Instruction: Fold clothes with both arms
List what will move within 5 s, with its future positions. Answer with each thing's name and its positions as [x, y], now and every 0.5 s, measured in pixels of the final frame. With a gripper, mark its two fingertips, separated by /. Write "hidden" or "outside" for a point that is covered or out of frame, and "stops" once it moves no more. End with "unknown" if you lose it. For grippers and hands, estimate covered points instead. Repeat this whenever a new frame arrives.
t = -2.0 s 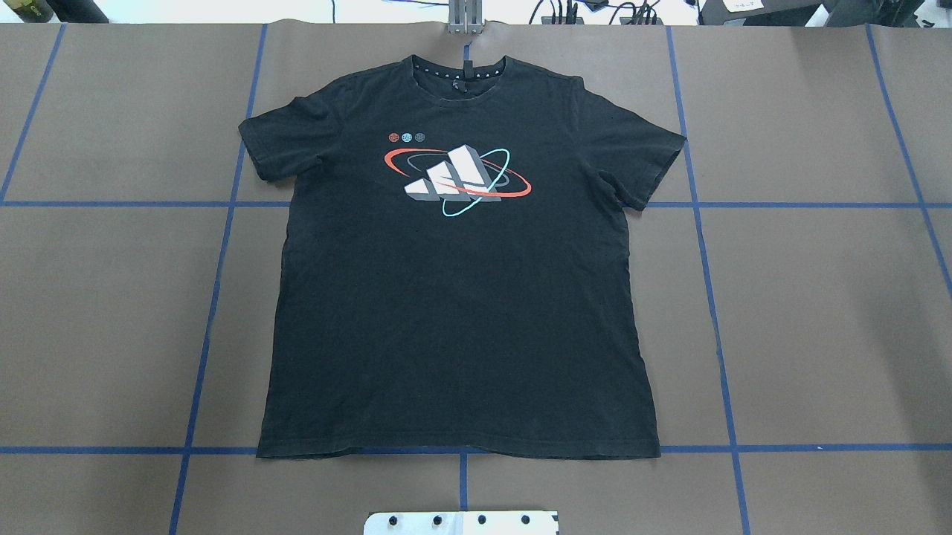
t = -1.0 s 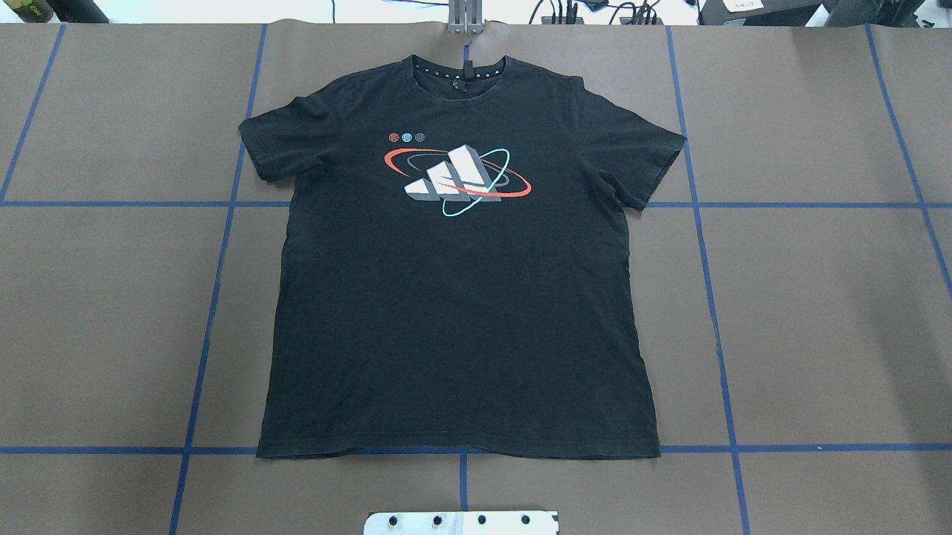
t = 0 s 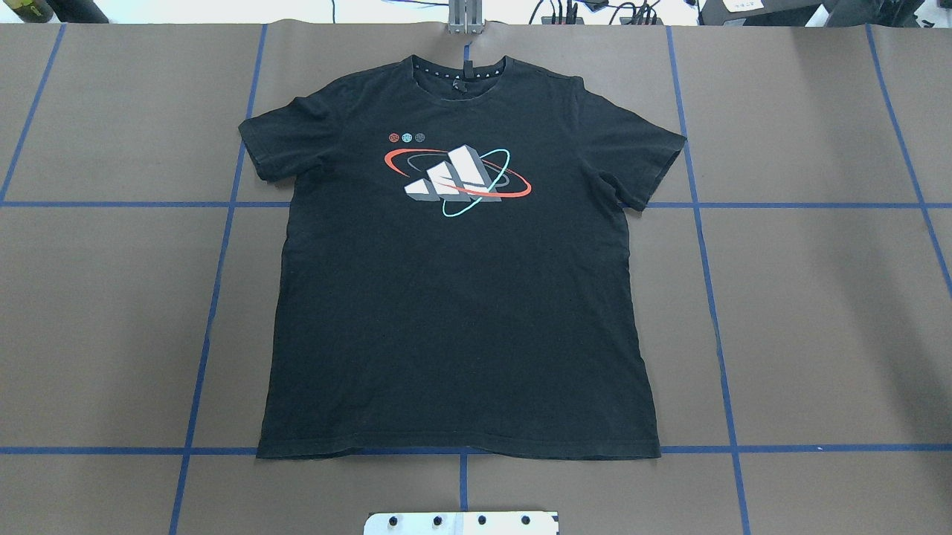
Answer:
robot's left gripper: outside outside [18, 82]/[67, 100] [48, 78]/[96, 95] stops
robot's right gripper: outside [931, 177]/outside [811, 126]/[863, 117] [712, 132]/[759, 127] [678, 142]/[723, 141] [662, 142]/[702, 142] [661, 145]/[694, 145] [665, 143]/[682, 143] [671, 139]/[677, 140] [664, 127]/[665, 127] [604, 104]/[605, 105]

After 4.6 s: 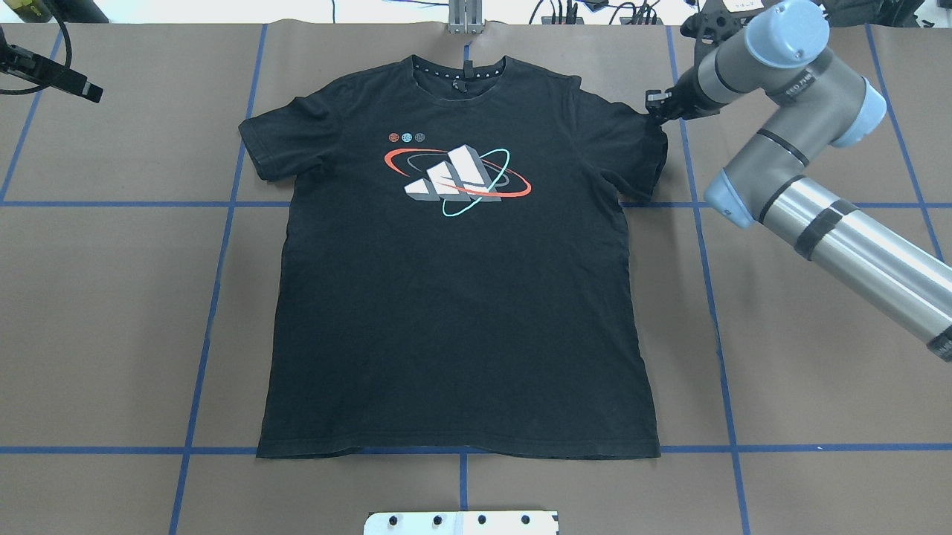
robot's left gripper: [51, 78]/[99, 96] [52, 79]/[99, 96] [52, 78]/[99, 96] [53, 79]/[101, 97] [71, 70]/[119, 83] [134, 82]/[183, 86] [203, 110]/[250, 111] [216, 114]/[261, 116] [231, 116]/[258, 117] [236, 120]/[255, 122] [238, 124]/[255, 124]
robot's right gripper: [654, 120]/[655, 120] [586, 107]/[587, 107] [530, 128]/[531, 129] [518, 142]/[518, 142] [518, 137]/[550, 140] [584, 115]/[639, 112] [654, 115]/[709, 107] stops

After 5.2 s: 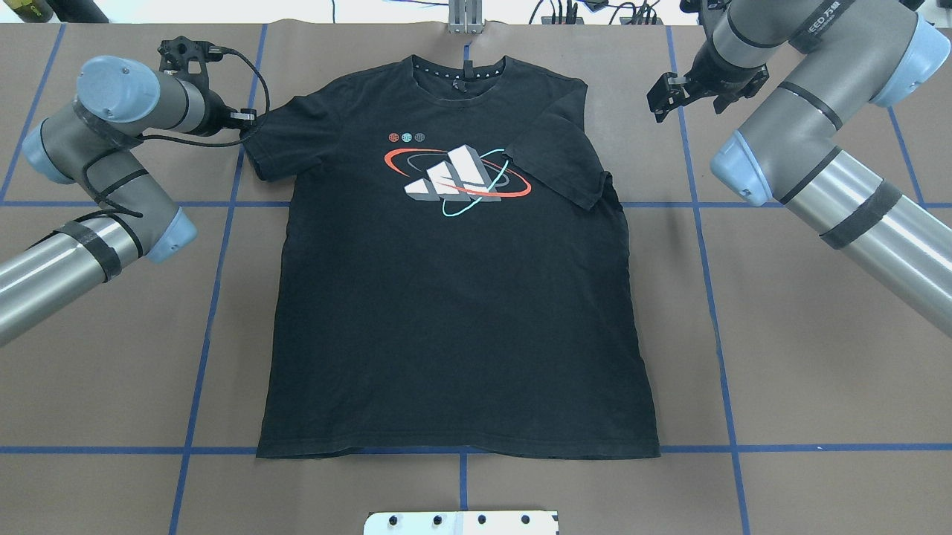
robot's left gripper: [243, 124]/[251, 125] [247, 118]/[248, 118] [267, 106]/[268, 106] [344, 117]/[345, 117] [375, 116]/[376, 116] [369, 117]/[384, 111] [312, 137]/[361, 128] [233, 187]/[287, 184] [193, 271]/[247, 273] [200, 377]/[252, 377] [218, 425]/[267, 424]
robot's right gripper: [658, 118]/[712, 110] [657, 117]/[711, 109] [655, 116]/[710, 108] [654, 119]/[708, 111] [652, 121]/[706, 113] [651, 122]/[705, 114] [637, 123]/[693, 119] [634, 196]/[692, 196] [656, 314]/[718, 316] [655, 407]/[720, 409] [648, 427]/[712, 429]

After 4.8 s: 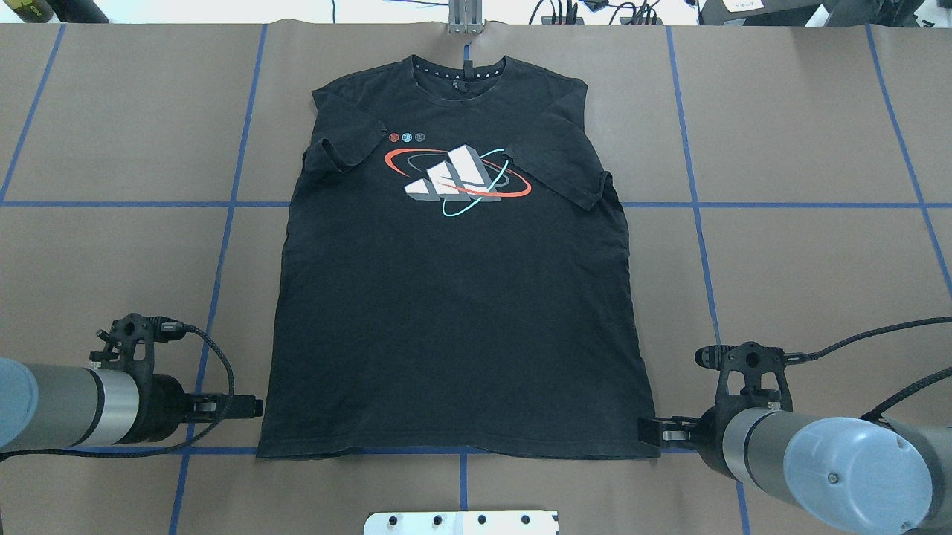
robot's left gripper: [209, 407]/[260, 407] [234, 435]/[279, 435] [250, 438]/[284, 438] [258, 443]/[279, 444] [266, 445]/[273, 445] [270, 445]/[271, 445] [272, 446]/[273, 446] stops
robot's right gripper: [650, 424]/[715, 426] [646, 428]/[711, 429] [645, 428]/[709, 429] [644, 428]/[709, 429] [645, 428]/[709, 429] [644, 428]/[708, 429] [637, 426]/[696, 427] [640, 439]/[683, 439] [639, 445]/[677, 445] [639, 447]/[672, 446] [644, 446]/[655, 445]

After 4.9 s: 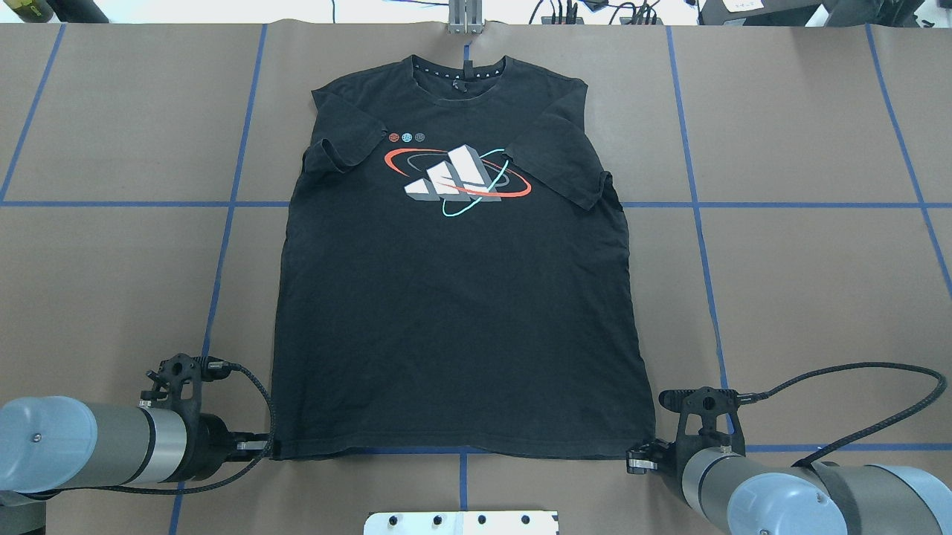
black printed T-shirt: [457, 265] [457, 265] [457, 265] [454, 275] [450, 286] [446, 327] [444, 366] [445, 350] [446, 313] [446, 276] [449, 262]
robot's left gripper: [278, 448]/[279, 447] [278, 447]/[279, 447] [279, 447]/[280, 447] [279, 447]/[281, 447] [269, 468]/[270, 468] [224, 478]/[226, 478] [192, 516]/[193, 516] [214, 457]/[216, 457] [242, 304]/[244, 304] [236, 203]/[238, 202] [258, 162]/[260, 162]
robot's right gripper: [644, 446]/[657, 446] [644, 445]/[656, 445] [644, 445]/[658, 445] [649, 444]/[650, 444] [650, 424]/[651, 424] [672, 477]/[673, 477] outside [673, 472]/[674, 472] [630, 325]/[631, 325] [631, 221]/[632, 221] [630, 172]/[631, 172]

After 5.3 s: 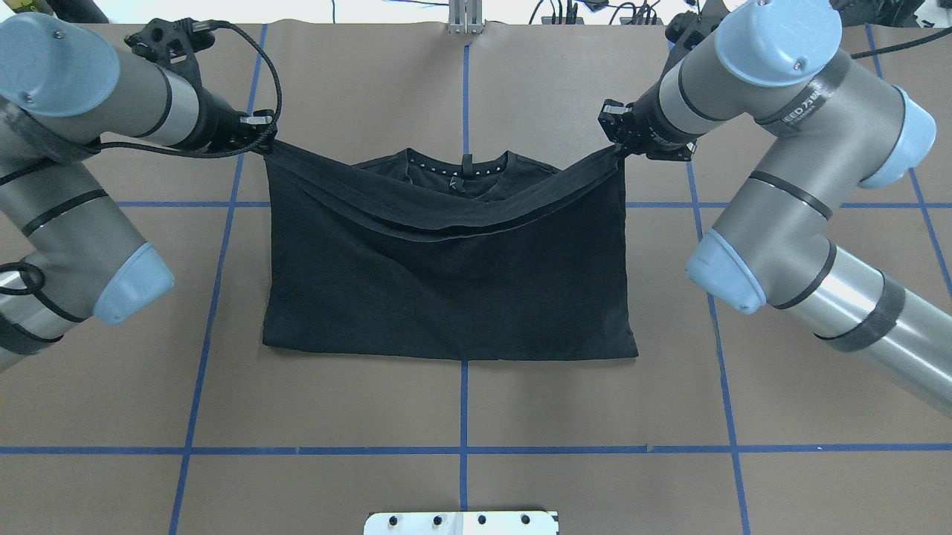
robot's left gripper: [267, 148]/[268, 147] [277, 146]/[279, 146] [287, 167]/[288, 167] [284, 166]/[285, 167] [280, 161]/[281, 161] [266, 157]/[294, 159] [230, 183]/[280, 188] [221, 249]/[268, 257] [256, 311]/[301, 317] [261, 318]/[301, 323] [280, 321]/[293, 323]
robot's right gripper: [618, 152]/[619, 152] [620, 153]/[621, 154] [616, 168]/[617, 169] [619, 167]/[619, 167] [624, 163]/[625, 163] [616, 163]/[631, 166] [608, 153]/[655, 161] [610, 153]/[664, 162] stops

